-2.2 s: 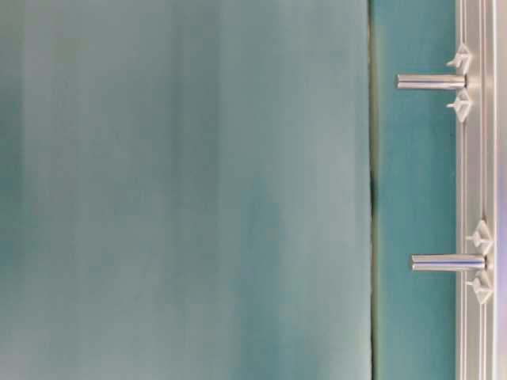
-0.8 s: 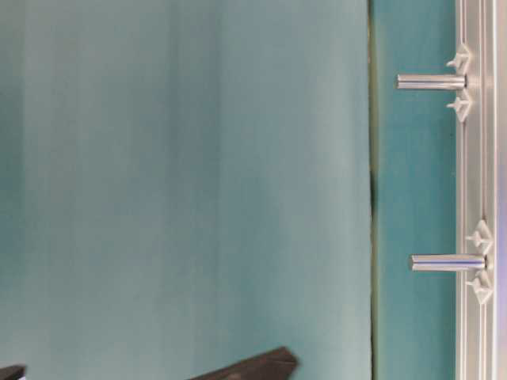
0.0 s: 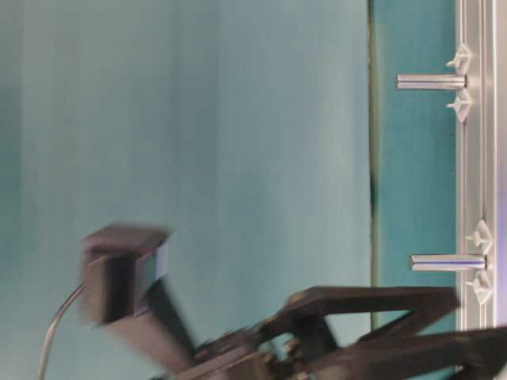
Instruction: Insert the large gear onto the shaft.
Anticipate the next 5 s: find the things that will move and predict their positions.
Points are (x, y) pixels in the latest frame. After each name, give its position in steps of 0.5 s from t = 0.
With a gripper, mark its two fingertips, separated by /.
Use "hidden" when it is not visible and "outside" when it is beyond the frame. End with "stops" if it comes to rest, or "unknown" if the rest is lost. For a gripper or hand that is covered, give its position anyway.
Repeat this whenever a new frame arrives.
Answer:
black robot gripper: (458, 299)/(505, 340) outside outside outside outside outside outside outside outside outside (438, 176)/(488, 208)

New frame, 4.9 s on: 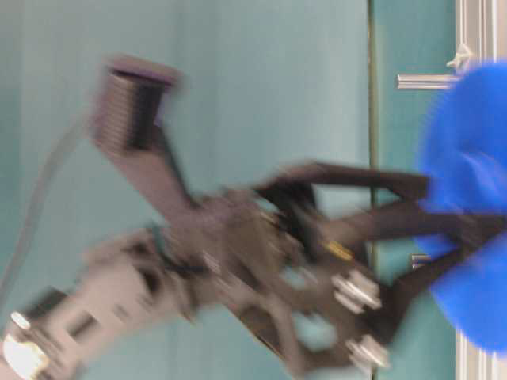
large blue gear: (490, 206) (428, 141) (381, 88) (393, 83) (402, 79) stops
black robot gripper: (452, 190)/(504, 224) (394, 130)/(434, 153) (351, 81)/(381, 94) (365, 73)/(392, 83) (376, 66)/(400, 75) (377, 68)/(400, 76) (379, 72)/(399, 77) (380, 74)/(398, 76) (381, 74)/(398, 74) (383, 74)/(398, 74) (381, 73)/(394, 72)

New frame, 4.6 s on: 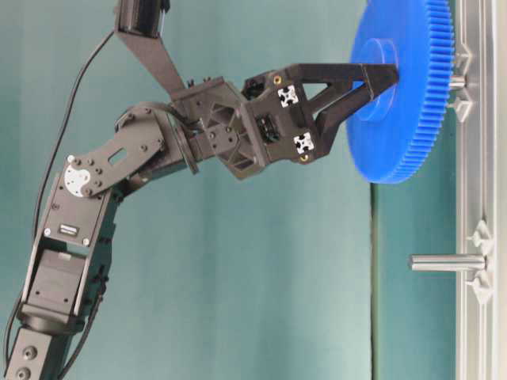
large blue gear: (401, 80) (398, 80) (395, 80) (404, 80) (430, 81) (452, 82) stops
black robot gripper: (383, 74)/(398, 74) (381, 73)/(393, 72) (378, 72)/(389, 70) (376, 68)/(385, 65) (372, 59)/(382, 55) (368, 52)/(378, 48) (353, 65)/(362, 62) (299, 127)/(307, 123) (258, 201)/(263, 197) (242, 274)/(248, 270) (227, 347)/(233, 343)

